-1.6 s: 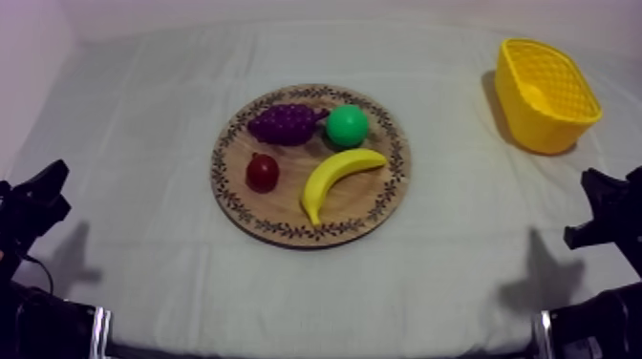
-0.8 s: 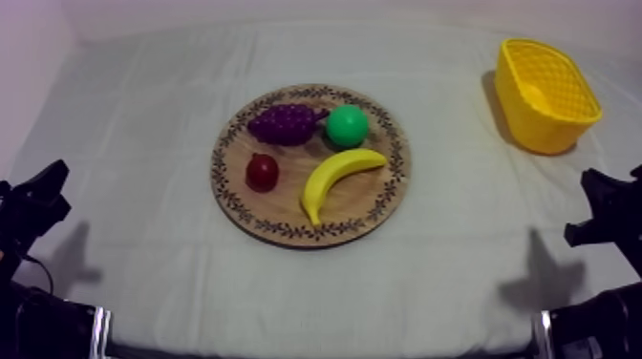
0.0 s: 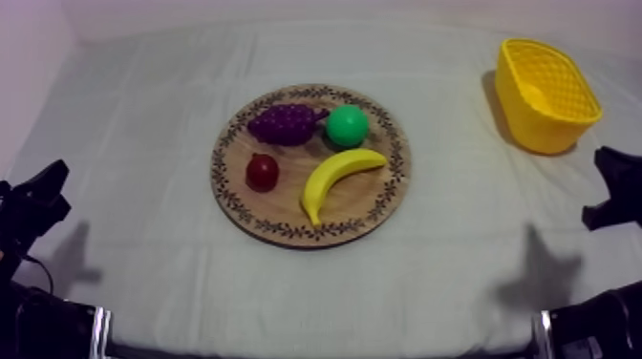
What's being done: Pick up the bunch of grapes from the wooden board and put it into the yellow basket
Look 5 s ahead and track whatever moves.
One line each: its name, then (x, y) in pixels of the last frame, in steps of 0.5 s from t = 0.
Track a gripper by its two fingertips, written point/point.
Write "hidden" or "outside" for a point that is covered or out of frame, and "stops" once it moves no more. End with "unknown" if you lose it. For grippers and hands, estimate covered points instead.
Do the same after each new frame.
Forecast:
robot's right gripper: (605, 164)/(605, 164) (620, 78)/(620, 77) outside outside outside (308, 40)/(308, 39) (294, 72)/(298, 61) (296, 96)/(313, 48) (301, 117)/(311, 65) (298, 131)/(305, 83) (297, 139)/(302, 106)

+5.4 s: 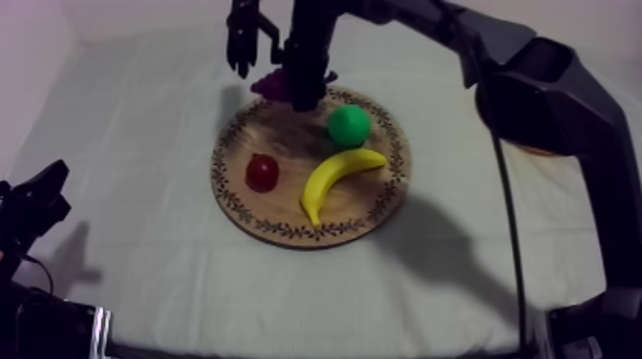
purple bunch of grapes: (291, 86) (327, 5) hidden hidden hidden hidden (559, 74) (554, 86) (550, 98) stops
robot's right gripper: (303, 105)/(311, 72) (336, 29)/outside outside outside outside (552, 53)/(585, 51) (534, 82)/(573, 76) (545, 66)/(587, 61) (591, 54)/(623, 54) (616, 78)/(637, 77) (618, 123)/(629, 122)

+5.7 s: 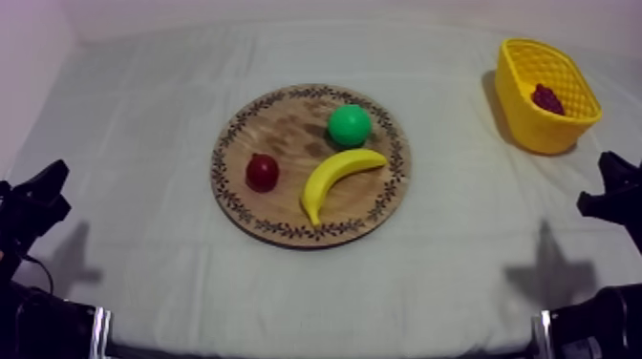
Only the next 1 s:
robot's right gripper: (609, 166)/(610, 166) (598, 180)/(599, 180) (598, 182)/(599, 182)

